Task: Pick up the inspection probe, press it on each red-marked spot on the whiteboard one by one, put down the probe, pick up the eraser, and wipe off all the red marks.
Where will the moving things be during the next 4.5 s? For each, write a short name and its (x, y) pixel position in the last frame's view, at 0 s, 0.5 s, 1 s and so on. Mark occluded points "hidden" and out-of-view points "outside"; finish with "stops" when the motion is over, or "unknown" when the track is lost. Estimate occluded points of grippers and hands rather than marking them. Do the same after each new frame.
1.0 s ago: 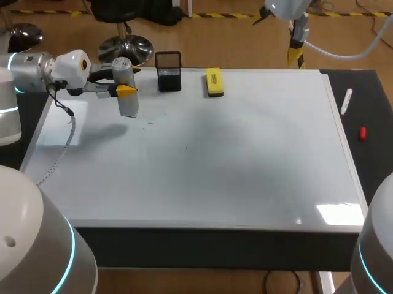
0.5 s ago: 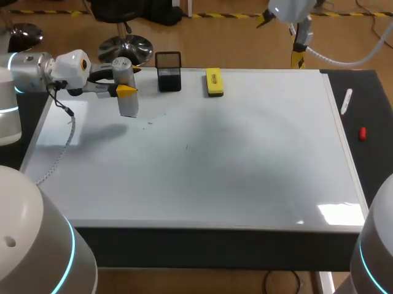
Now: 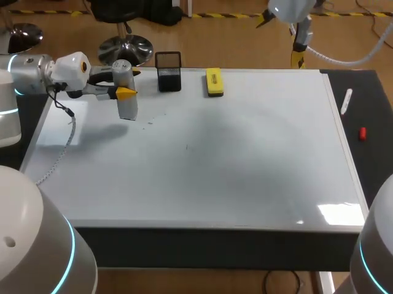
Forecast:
silver cylindrical probe: (125, 90) (136, 69) (148, 48) (159, 31) (166, 32) (170, 38) (168, 47) (167, 54) (167, 58) (167, 58)
robot's left gripper: (133, 80) (141, 53) (156, 26) (168, 21) (175, 21) (179, 25) (175, 34) (174, 42) (175, 45) (172, 43)

